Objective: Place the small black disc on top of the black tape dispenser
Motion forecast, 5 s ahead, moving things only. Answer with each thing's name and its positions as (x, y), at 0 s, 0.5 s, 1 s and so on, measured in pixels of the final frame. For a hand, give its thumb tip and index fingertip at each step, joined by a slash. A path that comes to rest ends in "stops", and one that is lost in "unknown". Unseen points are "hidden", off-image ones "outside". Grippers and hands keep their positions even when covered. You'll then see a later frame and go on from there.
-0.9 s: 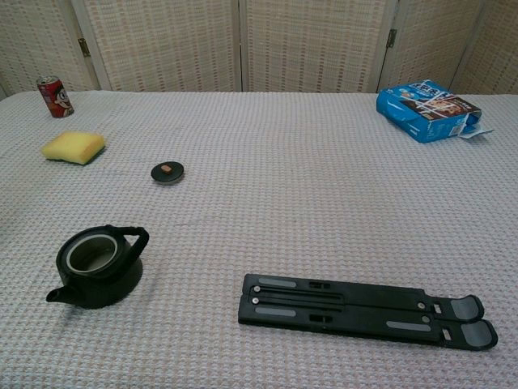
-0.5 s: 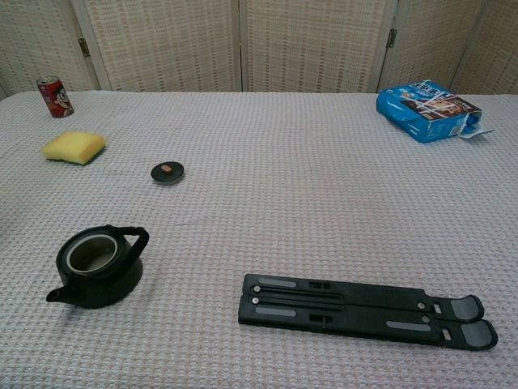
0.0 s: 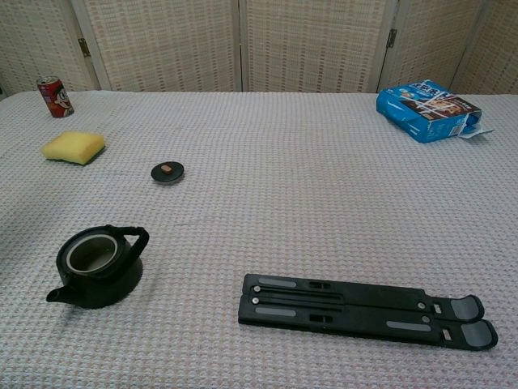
small black round teapot lid: (168, 173) (168, 173) (168, 173) (168, 173) (168, 173) (166, 173) (159, 167) (127, 164) (82, 188) (73, 223) (82, 239)
grey and black robot hand: outside (83, 137)/(115, 107) (125, 165)/(160, 134) (149, 181)/(184, 152) (155, 186)/(185, 160) (156, 186)/(182, 165) (150, 181)/(176, 160) (116, 180)/(148, 155) (66, 207)/(108, 179) (54, 243)/(102, 215) (63, 257)/(112, 229)

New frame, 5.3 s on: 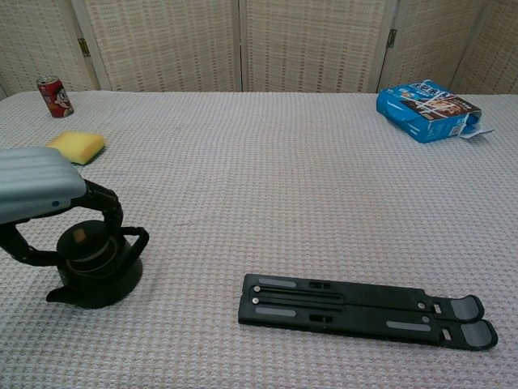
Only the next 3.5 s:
small black round teapot lid: (83, 241) (85, 247) (87, 250) stops
grey and black robot hand: (64, 259)/(113, 231) (62, 256)/(125, 222) (51, 243)/(126, 198) (31, 248)/(100, 207) (12, 267)/(70, 236) (12, 262)/(66, 232) (17, 203)/(62, 167) outside

